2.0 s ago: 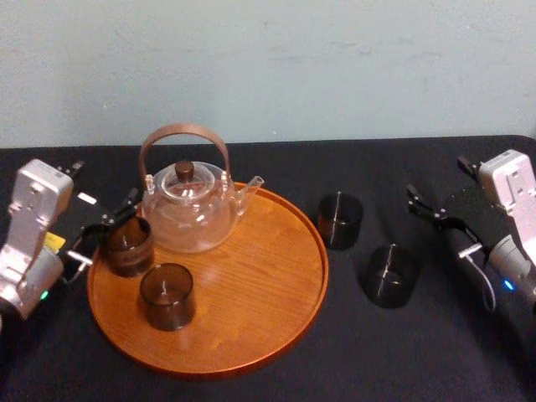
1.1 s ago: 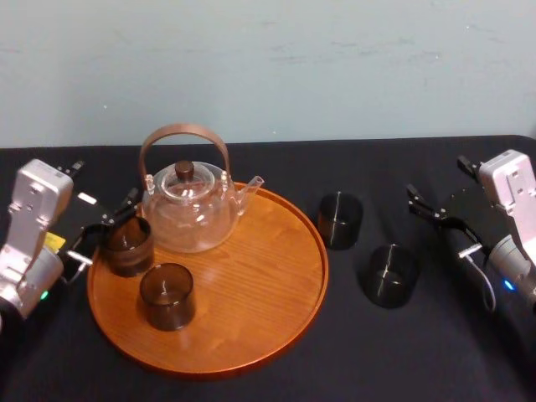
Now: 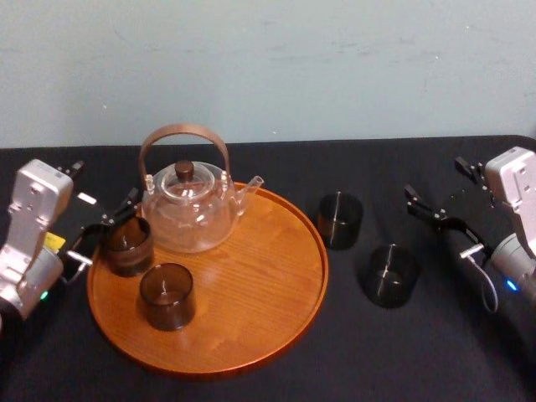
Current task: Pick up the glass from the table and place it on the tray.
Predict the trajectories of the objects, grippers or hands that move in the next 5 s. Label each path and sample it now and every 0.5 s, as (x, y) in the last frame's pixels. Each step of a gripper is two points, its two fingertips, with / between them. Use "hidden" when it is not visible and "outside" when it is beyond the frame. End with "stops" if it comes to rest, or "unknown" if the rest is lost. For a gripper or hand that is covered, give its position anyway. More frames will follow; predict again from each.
robot's right gripper: (410, 185)/(457, 161) (418, 191)/(465, 168) (432, 221)/(477, 195) (433, 260)/(473, 227) (424, 284)/(460, 248) (413, 291)/(447, 255) (400, 294)/(433, 259) (390, 288)/(422, 256) (381, 284)/(413, 253) (376, 278)/(409, 248) (377, 277)/(408, 248)

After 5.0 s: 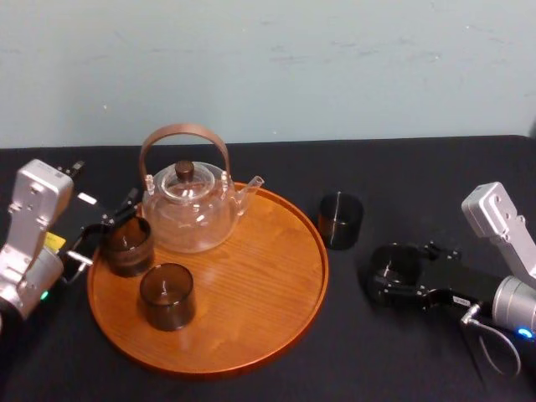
smoky brown glass: (393, 275) (393, 274) (388, 264) (356, 253) (306, 251) (276, 271) (265, 292) (263, 300) stops
robot's right gripper: (377, 278)/(409, 248) (378, 276)/(407, 249) (378, 270)/(407, 241) (341, 248)/(368, 215) (286, 251)/(312, 215) (258, 281)/(281, 243) (248, 302)/(270, 264) (247, 308)/(269, 270) (248, 309)/(270, 271) (248, 310)/(272, 269) (251, 310)/(275, 268)

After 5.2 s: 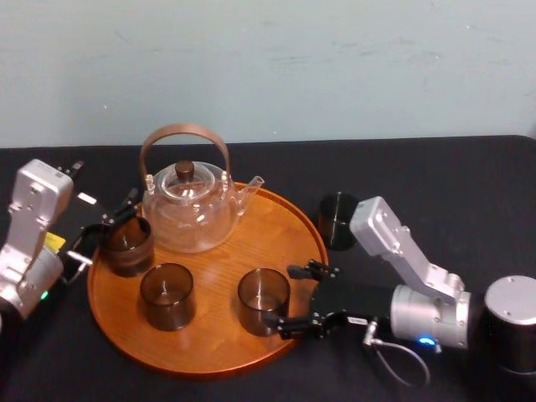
robot's right gripper: (265, 314)/(289, 272) (319, 314)/(342, 272) (361, 281)/(391, 247) (378, 257)/(413, 232) (367, 248)/(402, 224) (355, 238)/(389, 215) (341, 235)/(374, 211) (333, 228)/(366, 204) (326, 222)/(360, 199) (321, 218)/(354, 195) (320, 219)/(354, 195)

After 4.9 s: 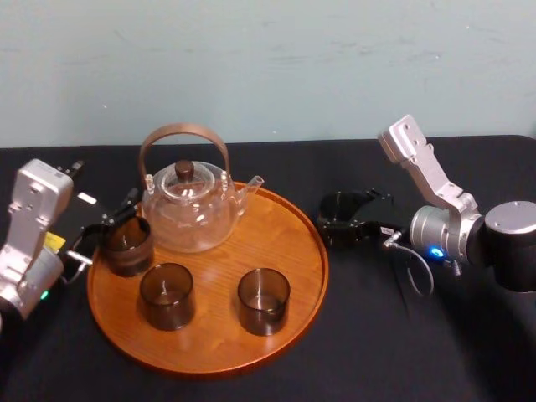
smoky brown glass: (340, 221) (345, 210) (351, 199) (356, 188) (330, 172) (290, 190) (269, 213) (271, 222) (272, 226) (273, 229) (274, 232)
robot's right gripper: (320, 219)/(354, 195) (322, 217)/(352, 196) (323, 217)/(353, 196) (338, 182)/(370, 159) (313, 168)/(343, 140) (269, 192)/(297, 162) (251, 215)/(278, 185) (254, 222)/(282, 193) (253, 228)/(281, 200) (254, 230)/(282, 202) (255, 233)/(283, 206)

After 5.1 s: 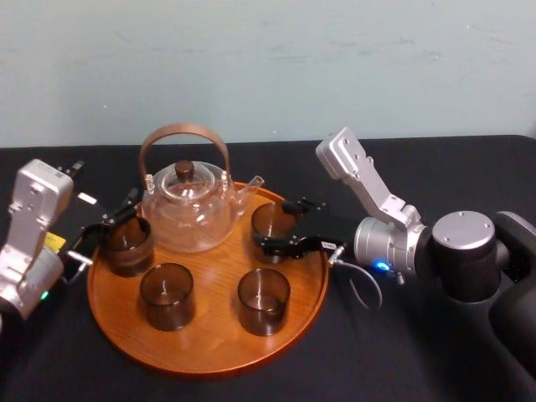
robot's right gripper: (255, 234)/(283, 206) (255, 235)/(283, 208) (256, 238)/(283, 211) (256, 238)/(284, 212) (255, 240)/(286, 210) (262, 237)/(293, 207) (286, 226)/(315, 193) (329, 217)/(357, 181) (378, 182)/(418, 158) (397, 183)/(442, 168) (395, 191)/(438, 177)

